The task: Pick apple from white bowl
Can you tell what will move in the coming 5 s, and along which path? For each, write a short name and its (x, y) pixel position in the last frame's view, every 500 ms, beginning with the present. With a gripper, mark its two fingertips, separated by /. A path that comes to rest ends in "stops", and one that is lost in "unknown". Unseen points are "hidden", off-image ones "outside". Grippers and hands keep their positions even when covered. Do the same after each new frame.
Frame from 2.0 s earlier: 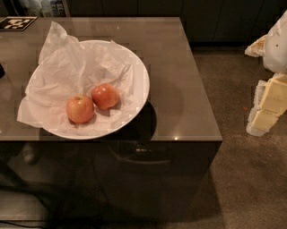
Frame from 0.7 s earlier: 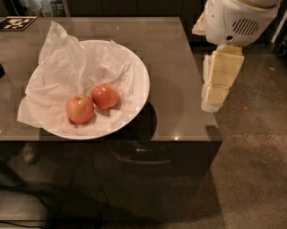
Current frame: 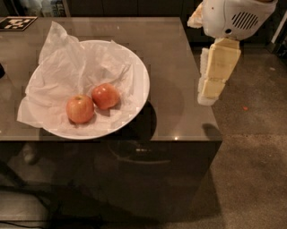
robot gripper: (204, 103)/(189, 25) (167, 98)/(148, 15) (153, 94)/(132, 9) (148, 95)/(128, 12) (139, 100)/(120, 25) (129, 104)/(112, 38) (120, 106)/(108, 46) (116, 110)/(104, 52) (111, 113)/(100, 57) (112, 116)/(99, 61) (115, 117)/(101, 65)

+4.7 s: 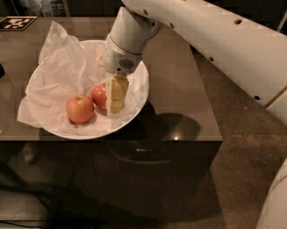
red apple: (105, 96) (105, 96) (105, 96) (105, 97) (105, 97) (107, 99) (108, 99) (108, 97) (107, 91) (107, 84) (104, 74)
robot gripper: (113, 117)/(99, 63) (116, 118)/(102, 66) (113, 117)/(105, 71) (113, 118)/(103, 74) (111, 120)/(103, 79) (109, 117)/(103, 85) (109, 115)/(104, 87) (108, 112)/(104, 85) (108, 106)/(104, 79) (107, 99)/(104, 72) (104, 89)/(101, 63)

